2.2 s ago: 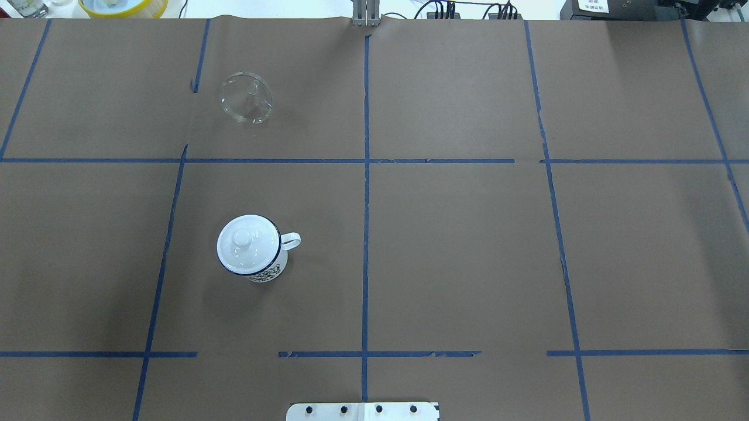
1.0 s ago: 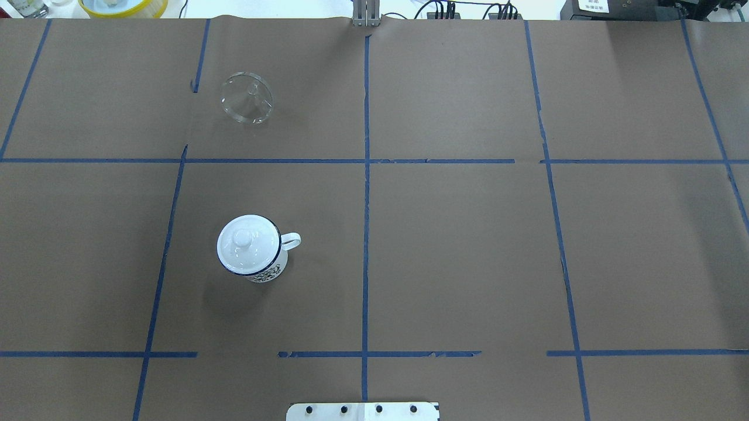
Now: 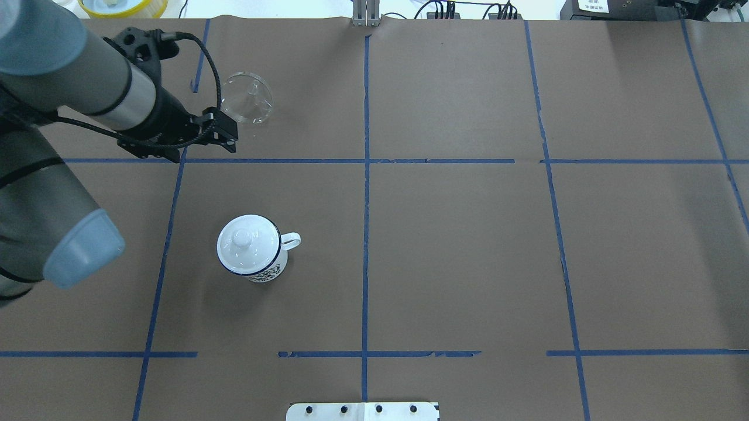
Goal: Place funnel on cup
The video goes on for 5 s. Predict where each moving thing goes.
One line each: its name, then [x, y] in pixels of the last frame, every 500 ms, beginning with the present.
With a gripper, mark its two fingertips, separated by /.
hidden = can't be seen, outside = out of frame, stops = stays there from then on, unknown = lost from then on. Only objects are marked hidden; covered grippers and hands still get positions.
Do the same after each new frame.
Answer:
white round lid with knob: [248, 244] [248, 244] [248, 244] [248, 244] [252, 244] [247, 244] [225, 234] [185, 247] [169, 278] [181, 292] [187, 294]
robot's left gripper: [181, 159]/[232, 150] [223, 211]/[273, 200] [223, 233]/[272, 224] [228, 239]/[272, 231] [238, 239]/[265, 233] [232, 239]/[251, 235] [193, 219]/[214, 217] [140, 242]/[160, 240] [158, 280]/[176, 278] [169, 291]/[187, 289] [159, 282]/[202, 277]

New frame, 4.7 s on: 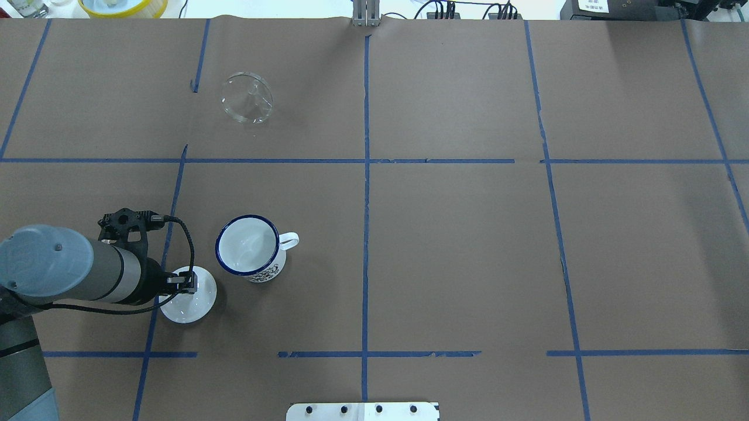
clear glass funnel: [247, 98] [247, 98] [247, 98] [247, 98] [247, 98] [247, 98] [249, 99] [251, 84] [260, 67] [246, 131] [230, 203]
robot's left gripper: [169, 289]/[194, 287] [153, 250]/[200, 241] [194, 161]/[230, 129] [245, 118]/[259, 76] [245, 101]/[253, 60] [242, 96]/[249, 58] [247, 84]/[250, 68] [252, 58]/[252, 56] [265, 35]/[266, 33] [252, 82]/[254, 80] [256, 185]/[258, 184]

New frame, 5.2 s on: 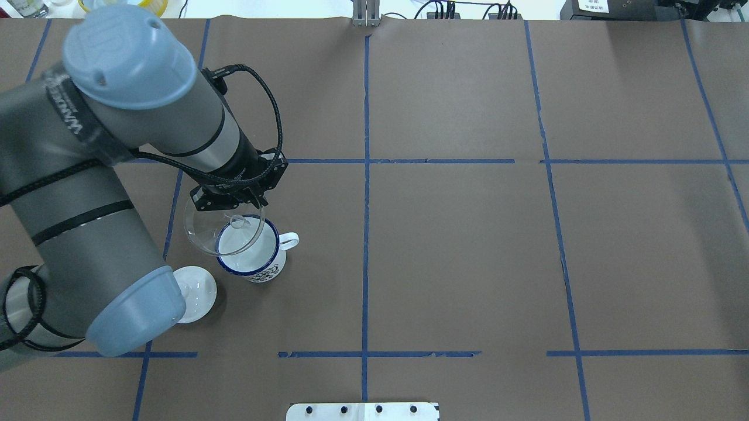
clear glass funnel: [225, 226] [230, 231] [239, 238] [243, 245] stops
robot's left gripper: [259, 201]/[262, 200] [265, 218]/[268, 217] [271, 229]/[273, 228] [274, 240]/[276, 239] [268, 242]/[281, 239] [241, 234]/[291, 220] [126, 154]/[180, 154] outside outside outside outside

